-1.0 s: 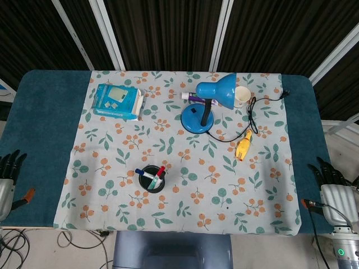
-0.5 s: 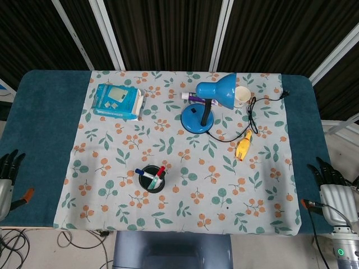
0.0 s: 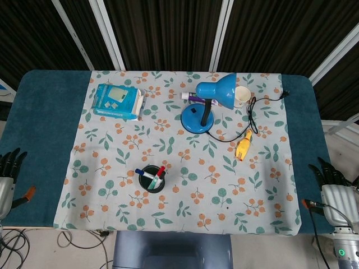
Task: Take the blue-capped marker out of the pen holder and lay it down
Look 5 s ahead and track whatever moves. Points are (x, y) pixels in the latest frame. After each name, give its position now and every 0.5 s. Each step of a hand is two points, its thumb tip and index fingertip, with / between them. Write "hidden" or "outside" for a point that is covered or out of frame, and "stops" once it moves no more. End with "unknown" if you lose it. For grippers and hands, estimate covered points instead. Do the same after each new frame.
blue-capped marker: (149, 175) (149, 175) (149, 175) (149, 175) (149, 175) (148, 176) (144, 171) (120, 153) (117, 147) (125, 146) (137, 154)
left robot hand: (34, 187)/(27, 152) (66, 175)/(68, 143) (102, 173)/(109, 149) (126, 173)/(133, 158) (137, 177)/(142, 167) (137, 176)/(141, 170) (133, 172)/(137, 167) (107, 158)/(111, 152) (108, 151)/(111, 146) (118, 152)/(121, 146) (124, 161)/(131, 144)

